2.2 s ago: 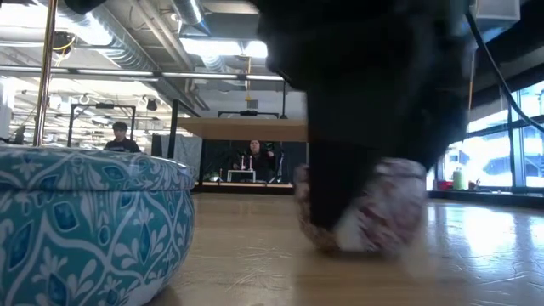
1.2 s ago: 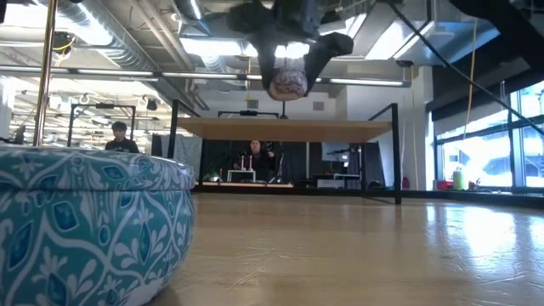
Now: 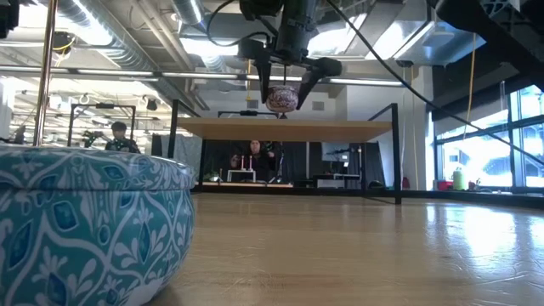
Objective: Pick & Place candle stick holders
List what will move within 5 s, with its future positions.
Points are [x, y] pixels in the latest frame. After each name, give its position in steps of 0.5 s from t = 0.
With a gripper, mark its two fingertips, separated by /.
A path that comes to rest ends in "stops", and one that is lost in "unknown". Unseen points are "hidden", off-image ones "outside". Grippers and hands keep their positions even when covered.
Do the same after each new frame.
robot's right gripper: [265, 105]/[296, 110] [266, 105]/[296, 110] [267, 106]/[297, 110] [266, 113]/[297, 117] [262, 112]/[299, 117] [263, 112]/[299, 116] [269, 91]/[304, 97] [273, 45]/[307, 57] outside/[318, 4] outside outside

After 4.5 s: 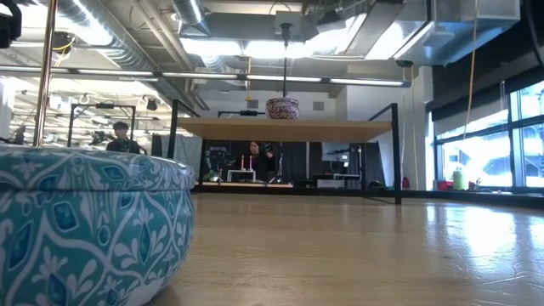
gold candlestick holder: [43, 92] [43, 92] [43, 92] [43, 92] [43, 92] [42, 92] [32, 91] [58, 92] [151, 70] [266, 30] [334, 12]
robot's right gripper: outside outside [112, 71]/[193, 101] [43, 29]/[113, 75] outside/[79, 54] outside/[55, 75] [29, 57]/[45, 67] [53, 67]/[58, 71] [168, 10]/[171, 12] outside outside

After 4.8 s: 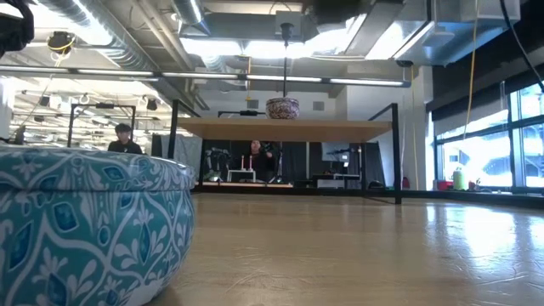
gold candlestick holder: [335, 7] [334, 20] [332, 32] [333, 45] [338, 58] [341, 69] [340, 72] [338, 76] stops
robot's right gripper: outside outside [336, 17]/[337, 17] [321, 38]/[322, 38] [331, 57]/[332, 58] [338, 71]/[339, 71] [335, 70]/[336, 71] [330, 78]/[331, 78] stops

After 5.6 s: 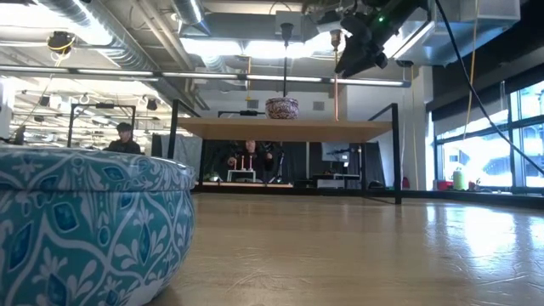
robot's right gripper: [334, 74]/[341, 80] [361, 64]/[367, 72] outside/[384, 23] outside outside/[368, 39] outside/[311, 35] outside/[168, 70] outside/[50, 65] outside/[69, 102] [13, 86]/[114, 151] outside/[120, 167]

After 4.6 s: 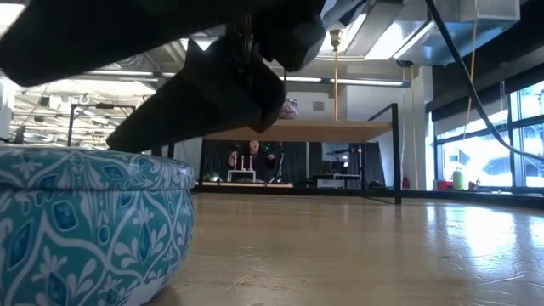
teal patterned tin: [82, 228] [79, 231] [76, 235] [177, 219] [164, 209] [162, 207] [161, 208] [160, 208] [161, 208] [156, 205] [141, 196]
robot's right gripper: [9, 83]/[115, 152] outside/[120, 165] outside/[124, 224] [224, 288]/[258, 256] [164, 167]/[212, 177] [128, 121]/[186, 151] [96, 159]/[172, 180] [114, 186]/[180, 192] [128, 197]/[188, 196] [128, 220]/[188, 214] [104, 218]/[168, 216]

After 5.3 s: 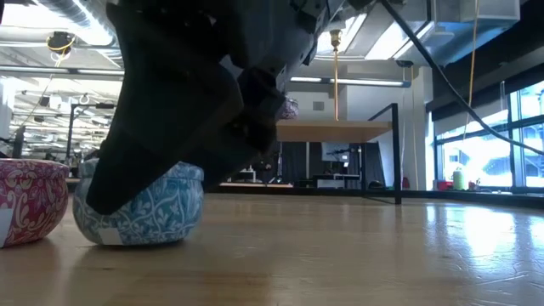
teal patterned tin: [139, 202] [172, 201] [221, 113] [268, 64] [294, 37] [299, 48] [310, 56] [328, 47] [358, 83] [354, 93] [354, 100]
robot's right gripper: [99, 211]/[164, 213] [144, 215]/[194, 215] [203, 117]/[237, 129] [249, 54]/[269, 74] [298, 36]/[307, 51] [296, 51]/[302, 60] [309, 58]/[314, 65] [322, 42]/[324, 54] [351, 81]/[352, 89] [349, 98]/[357, 103] [347, 103]/[359, 107]

